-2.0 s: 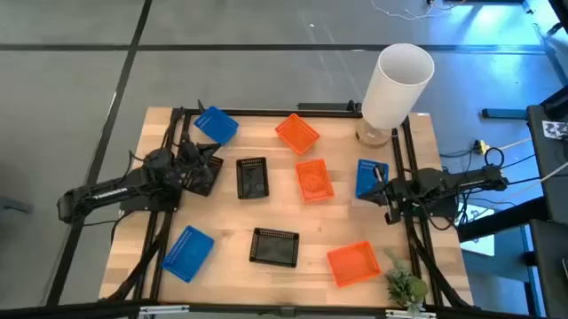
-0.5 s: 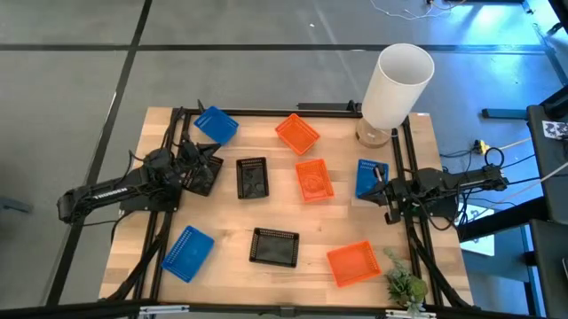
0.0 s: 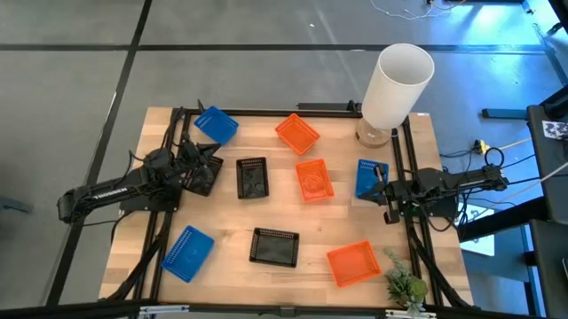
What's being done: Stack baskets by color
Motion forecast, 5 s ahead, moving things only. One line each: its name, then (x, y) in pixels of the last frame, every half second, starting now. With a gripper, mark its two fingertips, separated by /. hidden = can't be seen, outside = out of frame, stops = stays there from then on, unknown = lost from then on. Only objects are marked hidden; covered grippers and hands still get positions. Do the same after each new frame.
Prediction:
robot's left gripper: (221, 144)/(221, 144) (220, 142)/(220, 142) (219, 139)/(219, 139) (224, 159)/(224, 159) (229, 172)/(229, 172) (230, 174)/(234, 176) (235, 180)/(239, 182) (237, 177)/(242, 178) (237, 174)/(242, 176) (237, 177)/(242, 178) (238, 181)/(240, 182)

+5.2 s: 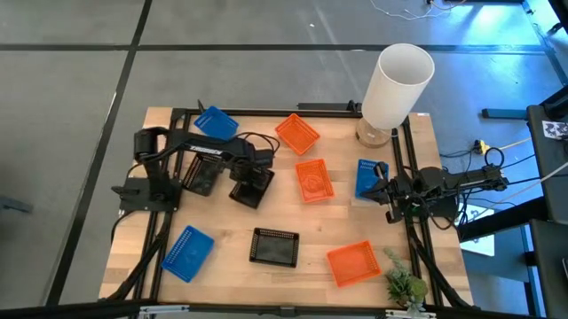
black plastic basket: (252, 186) (216, 174) (214, 175) (212, 176) (210, 177) (225, 182) (233, 184) stops
black plastic basket: (202, 175) (202, 175) (205, 175) (207, 176) (209, 177) (225, 182) (233, 184) stops
robot's left gripper: (239, 182)/(239, 182) (200, 165)/(200, 165) (192, 160)/(192, 160) (194, 160)/(194, 160) (198, 166)/(198, 166) (215, 173)/(215, 173) (223, 174)/(224, 175) (224, 169)/(227, 170) (228, 163)/(230, 165) stops
robot's right gripper: (361, 195)/(360, 194) (361, 195)/(361, 194) (359, 188)/(359, 187) (360, 187)/(360, 187) (360, 187)/(360, 187) (360, 187)/(360, 186) (360, 187)/(360, 186) (361, 186)/(361, 186) (361, 186)/(361, 185) (361, 186)/(361, 185) (366, 183)/(366, 182)

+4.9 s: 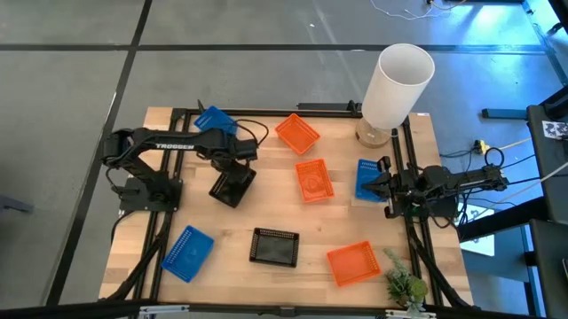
robot's left gripper: (227, 167)/(227, 167) (236, 170)/(236, 170) (234, 188)/(234, 188) (228, 196)/(228, 196) (227, 197)/(227, 197) (225, 200)/(225, 200) stops
robot's right gripper: (362, 185)/(362, 185) (364, 176)/(364, 176) (336, 183)/(336, 183) (322, 194)/(322, 193) (316, 216)/(315, 212) (302, 221)/(301, 214) (286, 215)/(287, 208) (278, 227)/(279, 221) (276, 237)/(276, 231) stops

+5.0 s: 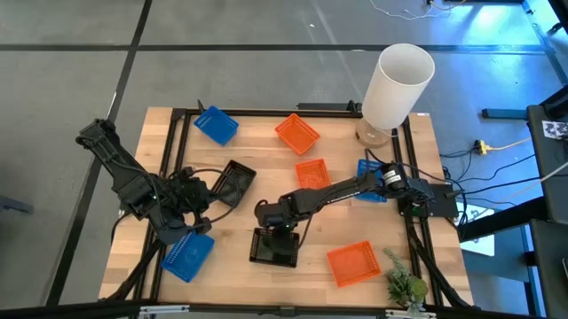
black plastic basket: (233, 184) (233, 184) (233, 184) (233, 184) (233, 184) (236, 185) (247, 187) (249, 187) (251, 187) (253, 188) (267, 189)
black plastic basket: (233, 184) (233, 184) (233, 184) (233, 184) (233, 184) (236, 185) (247, 187) (249, 187) (251, 187) (253, 188) (267, 189)
black plastic basket: (274, 247) (275, 245) (272, 229) (266, 196) (265, 175) (266, 174) (270, 176) (263, 181) (260, 184) (259, 186) (270, 188)
robot's left gripper: (222, 197)/(222, 197) (221, 199)/(221, 199) (217, 199)/(217, 199) (216, 195)/(216, 195) (216, 182)/(216, 182) (219, 181)/(219, 181) (230, 187)/(230, 187) (211, 183)/(211, 183) (206, 178)/(206, 178) stops
robot's right gripper: (275, 236)/(276, 230) (275, 233)/(275, 232) (271, 218)/(271, 218) (260, 179)/(260, 179) (263, 158)/(263, 158) (259, 160)/(259, 160) (263, 161)/(263, 161) (256, 166)/(256, 166) (241, 178)/(241, 178) (247, 181)/(247, 181) (257, 185)/(257, 185)

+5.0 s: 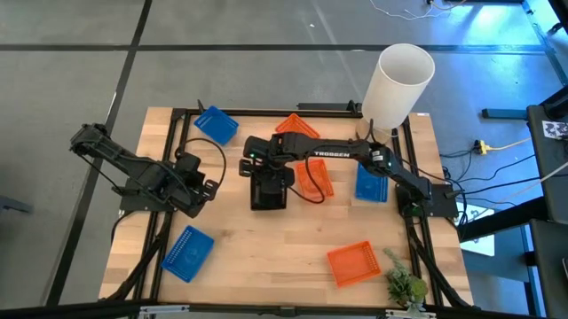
robot's left gripper: (205, 174)/(205, 174) (203, 179)/(203, 179) (199, 181)/(199, 181) (198, 185)/(198, 185) (198, 185)/(198, 185) (186, 208)/(186, 208) (194, 226)/(194, 227) (202, 222)/(201, 227) (204, 233)/(202, 237) stops
robot's right gripper: (257, 185)/(257, 185) (259, 186)/(254, 184) (261, 190)/(256, 187) (248, 190)/(248, 190) (250, 192)/(250, 192) (252, 185)/(252, 185) (260, 188)/(260, 188) (269, 201)/(269, 201) (280, 223)/(280, 223) stops

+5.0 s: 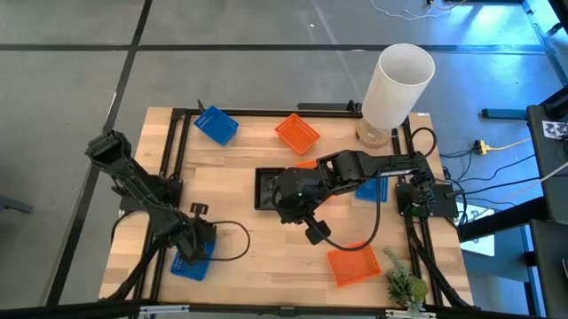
blue plastic basket: (193, 253) (211, 239) (225, 177) (218, 121) (223, 128) (228, 135) (233, 142) stops
blue plastic basket: (217, 125) (217, 125) (217, 125) (217, 125) (222, 131) (227, 137) (233, 143) stops
robot's left gripper: (207, 232)/(206, 236) (214, 218)/(214, 218) (214, 153)/(214, 153) (200, 107)/(200, 107) (204, 110)/(204, 110) (216, 126)/(216, 126) (216, 127)/(219, 128) (219, 128)/(222, 130) (217, 132)/(219, 134) stops
robot's right gripper: (283, 223)/(283, 223) (293, 205)/(293, 205) (306, 169)/(306, 169) (310, 128)/(310, 128) (312, 123)/(312, 123) (312, 123)/(312, 123) (312, 123)/(312, 123) (326, 125)/(326, 125) (354, 158)/(354, 158) (359, 184)/(361, 182) (352, 186)/(357, 184)

